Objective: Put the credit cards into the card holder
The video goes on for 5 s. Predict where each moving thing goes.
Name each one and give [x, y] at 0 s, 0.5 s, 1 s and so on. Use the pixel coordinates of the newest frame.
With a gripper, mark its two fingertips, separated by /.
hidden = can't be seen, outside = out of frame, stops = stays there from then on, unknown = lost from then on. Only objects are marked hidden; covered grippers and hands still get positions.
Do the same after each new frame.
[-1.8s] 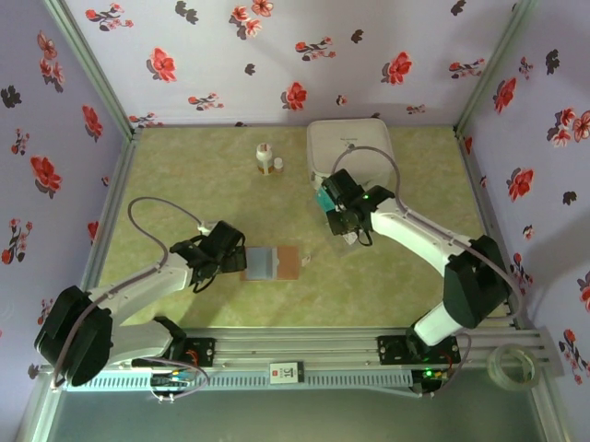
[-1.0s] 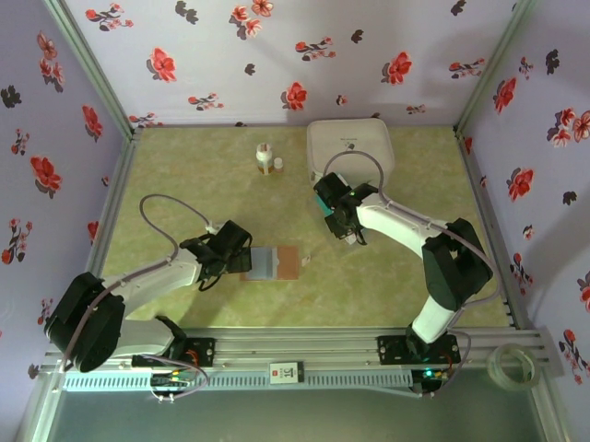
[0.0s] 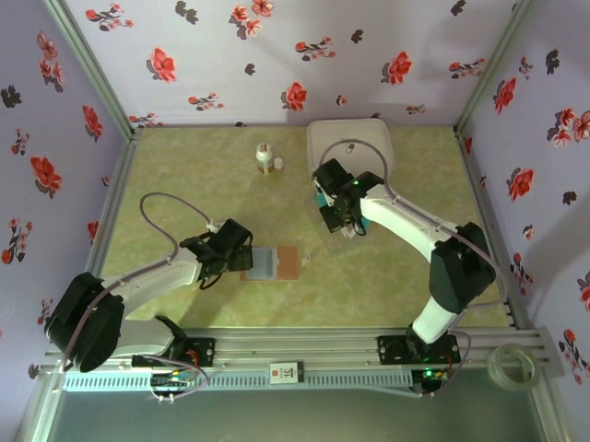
white patterned credit card: [347, 228] [342, 231] [338, 234] [334, 236] [328, 239] [308, 246] [292, 249] [284, 250] [282, 252] [280, 254] [280, 257]
robot's left gripper: [210, 258]/[243, 255] [216, 256]/[249, 254] [231, 258]/[263, 256] [242, 265]/[274, 264] [241, 264]/[274, 263] [227, 264]/[260, 263] [223, 267]/[256, 267] stops
robot's right gripper: [339, 218]/[339, 218] [337, 219]/[337, 219] [337, 232]/[337, 232] [338, 234]/[338, 234] [333, 237]/[333, 237] [312, 243]/[312, 243] [299, 248]/[299, 248] [291, 249]/[291, 249] [287, 252]/[287, 252] stops

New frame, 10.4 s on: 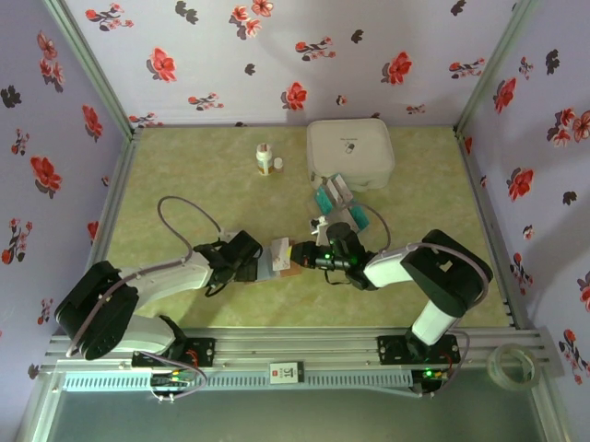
robot's right gripper: [288, 252]/[288, 252] [287, 251]/[287, 251] [286, 252]/[286, 252] [285, 254]/[285, 254] [285, 256]/[285, 256] [285, 259]/[285, 259] [285, 261]/[285, 261] [282, 260]/[282, 260] [277, 258]/[280, 259] [273, 252]/[282, 254] [273, 241]/[286, 241]

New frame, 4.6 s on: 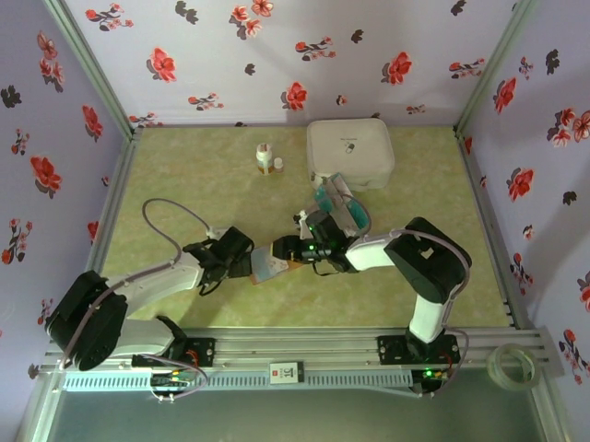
white patterned credit card: [276, 259] [276, 260] [276, 259] [273, 261] [268, 264] [264, 266] [262, 266] stops
robot's right gripper: [272, 251]/[283, 253] [276, 239]/[287, 238] [287, 248]/[288, 248] [283, 251]/[284, 251] [278, 256]/[278, 256] [270, 259]/[270, 259] [264, 258]/[264, 258] [276, 250]/[277, 250] [276, 256]/[276, 256] [272, 258]/[272, 258] [268, 259]/[268, 259]

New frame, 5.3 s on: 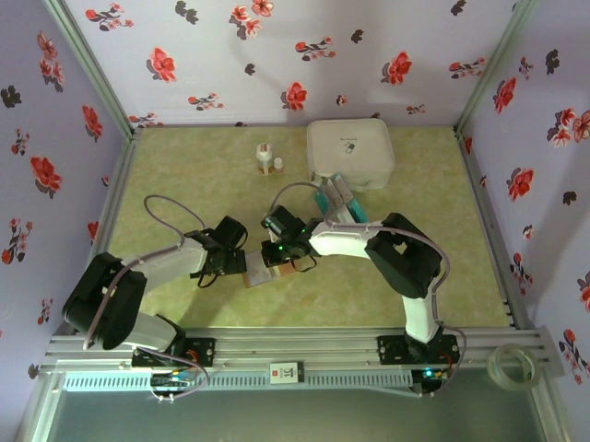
robot's left gripper: [203, 268]/[236, 264] [204, 257]/[236, 253] [206, 253]/[238, 246] [215, 267]/[245, 258] [229, 267]/[258, 258] [231, 266]/[259, 257] [234, 262]/[262, 254] [244, 245]/[271, 237] [269, 241]/[295, 233] [267, 249]/[293, 240] [250, 228]/[277, 217]
robot's right gripper: [267, 259]/[267, 259] [272, 239]/[283, 237] [297, 246]/[310, 244] [305, 250]/[309, 250] [305, 253]/[305, 253] [300, 253]/[300, 253] [299, 253]/[299, 253] [298, 254]/[298, 254] [299, 252]/[307, 252] [306, 248]/[314, 248] [281, 259]/[288, 257]

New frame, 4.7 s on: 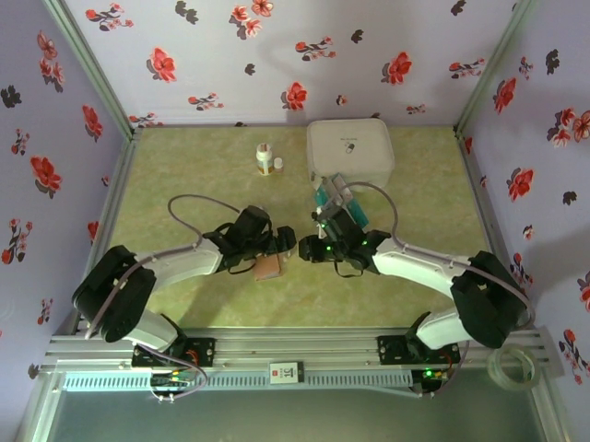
robot's left gripper: [263, 246]/[290, 237] [235, 223]/[262, 210] [219, 229]/[245, 215] [218, 240]/[247, 230] [223, 250]/[254, 245] stops
robot's right gripper: [301, 249]/[309, 249] [263, 261]/[268, 259] [265, 266]/[265, 266] [273, 267]/[273, 267] [270, 267]/[270, 267] [272, 268]/[272, 268] [280, 248]/[287, 247] [286, 250]/[292, 249] stops

